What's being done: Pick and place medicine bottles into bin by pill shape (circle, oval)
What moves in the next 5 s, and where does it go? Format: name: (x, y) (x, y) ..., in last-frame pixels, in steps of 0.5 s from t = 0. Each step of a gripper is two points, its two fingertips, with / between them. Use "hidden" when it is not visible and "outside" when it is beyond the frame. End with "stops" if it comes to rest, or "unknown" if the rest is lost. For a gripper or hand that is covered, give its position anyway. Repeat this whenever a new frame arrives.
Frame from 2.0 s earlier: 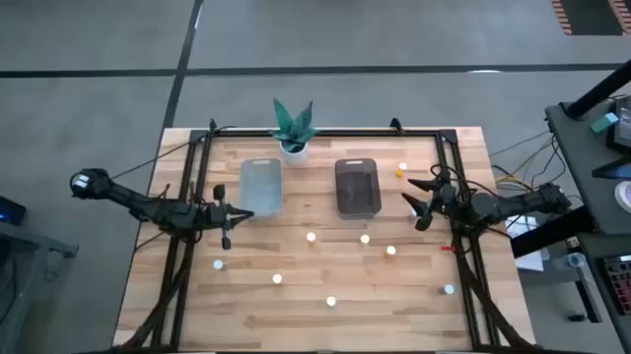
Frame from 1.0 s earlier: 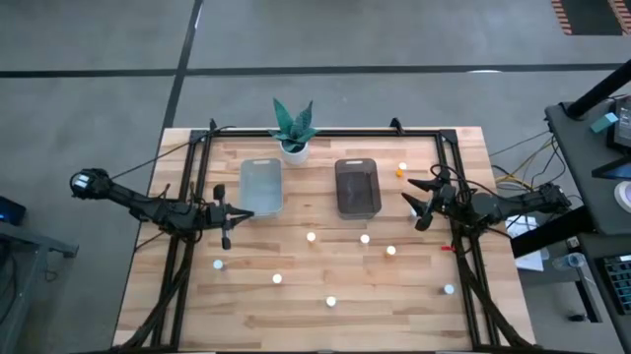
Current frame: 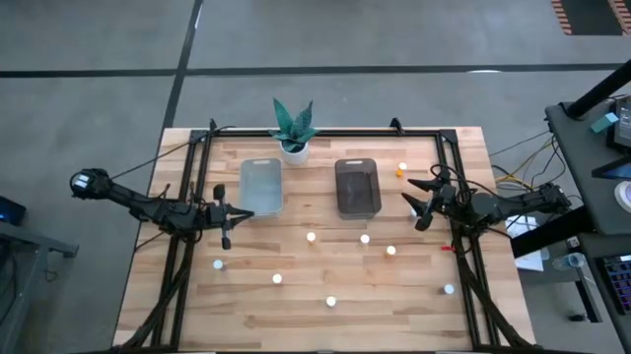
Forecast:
robot's left gripper: (254, 216)/(254, 216) (254, 216)/(254, 216) (255, 214)/(255, 214) (252, 207)/(252, 207) (250, 200)/(250, 200) (273, 205)/(273, 205) (296, 259)/(296, 259) (275, 300)/(275, 300) (279, 291)/(280, 293) (278, 270)/(279, 283) (277, 272)/(278, 286)
robot's right gripper: (400, 196)/(405, 184) (400, 196)/(405, 184) (400, 196)/(405, 184) (400, 195)/(405, 183) (405, 186)/(411, 174) (425, 185)/(430, 170) stops

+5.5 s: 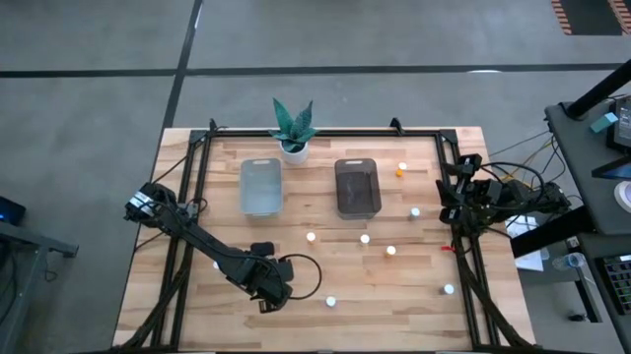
robot's left gripper: (276, 274)/(277, 282) (274, 271)/(275, 277) (265, 204)/(267, 210) (253, 169)/(256, 174) (252, 175)/(255, 179) (253, 170)/(256, 175) (252, 168)/(257, 175) (261, 162)/(265, 169) (302, 193)/(302, 201) (298, 212)/(297, 220) (277, 202)/(277, 211)
robot's right gripper: (425, 184)/(430, 169) (425, 184)/(429, 169) (425, 184)/(429, 169) (424, 184)/(429, 169) (424, 184)/(429, 169) (424, 184)/(429, 169) (423, 185)/(428, 169) (422, 185)/(427, 170) (412, 189)/(415, 174) (379, 198)/(382, 182) (353, 216)/(356, 201)

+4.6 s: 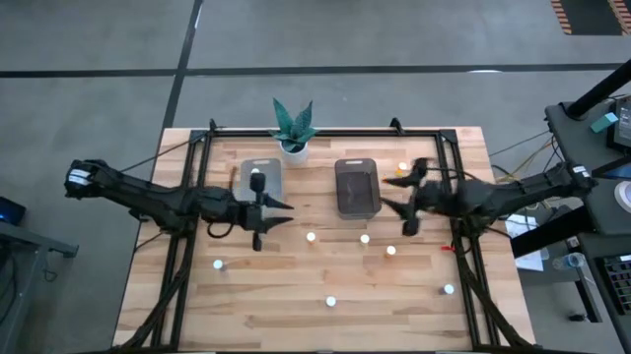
orange white-capped medicine bottle: (311, 239) (311, 239) (311, 239) (311, 239) (311, 239) hidden hidden hidden (288, 223) (283, 220) (276, 215)
robot's left gripper: (293, 209)/(293, 217) (274, 201)/(274, 210) (274, 200)/(274, 209) (273, 200)/(273, 209) (273, 200)/(274, 209) (273, 200)/(274, 209) (273, 201)/(274, 210) (265, 198)/(265, 207) (256, 196)/(256, 205) stops
robot's right gripper: (372, 202)/(375, 186) (347, 218)/(350, 203) (328, 236)/(329, 221) (316, 245)/(315, 231) (309, 245)/(308, 231) (308, 243)/(307, 231) (307, 240)/(307, 233) (302, 239)/(302, 232) (291, 231)/(291, 224) (277, 217)/(278, 209) (274, 213)/(274, 205)

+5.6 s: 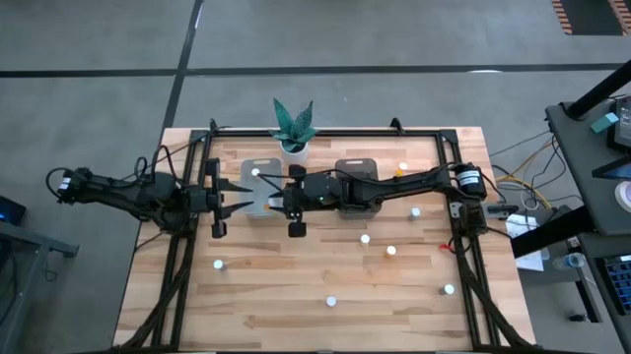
orange white-capped medicine bottle: (267, 208) (260, 193) (257, 183) (261, 181) (264, 182) (264, 192) (267, 194) stops
robot's left gripper: (253, 192)/(254, 201) (252, 191)/(253, 200) (246, 189)/(246, 198) (238, 187)/(239, 196) stops
robot's right gripper: (269, 206)/(269, 198) (259, 200)/(259, 192) (259, 183)/(259, 176) (263, 177)/(263, 170) (263, 184)/(263, 177) (262, 192)/(262, 185) (267, 195)/(267, 189) (267, 196)/(267, 189) (266, 197)/(266, 186) (282, 211)/(281, 199) (315, 237)/(314, 225)

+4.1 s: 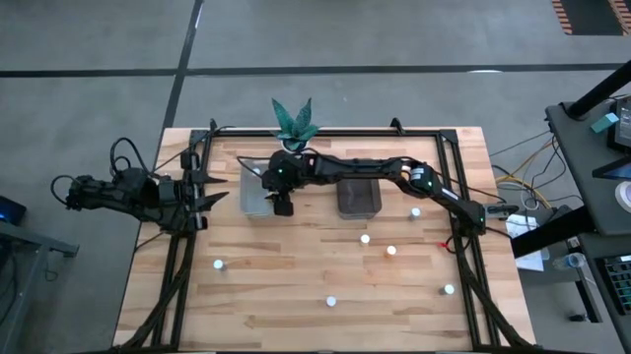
robot's left gripper: (237, 187)/(238, 196) (238, 187)/(239, 196) (242, 188)/(242, 197) (251, 186)/(252, 195) (284, 197)/(284, 206) (314, 210)/(315, 218) (323, 217)/(323, 226) (323, 215)/(323, 223) (323, 213)/(323, 221) (313, 207)/(314, 215) (299, 201)/(300, 209)
robot's right gripper: (266, 197)/(266, 186) (288, 217)/(287, 205) (322, 239)/(322, 227) (342, 244)/(341, 232) (357, 235)/(354, 222) (361, 210)/(361, 198) (377, 186)/(383, 178) (412, 197)/(421, 192) (412, 209)/(421, 204) stops

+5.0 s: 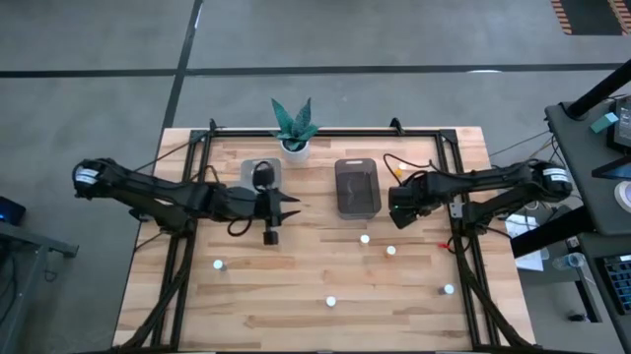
robot's left gripper: (299, 201)/(300, 209) (284, 200)/(284, 209) (274, 202)/(274, 211) stops
robot's right gripper: (410, 213)/(421, 207) (407, 215)/(417, 209) (410, 213)/(414, 211) (407, 211)/(413, 207) (376, 194)/(380, 190) (354, 176)/(357, 171) (349, 173)/(351, 168) (348, 180)/(351, 175) (347, 182)/(352, 173) (352, 175)/(355, 171) (352, 175)/(352, 175)

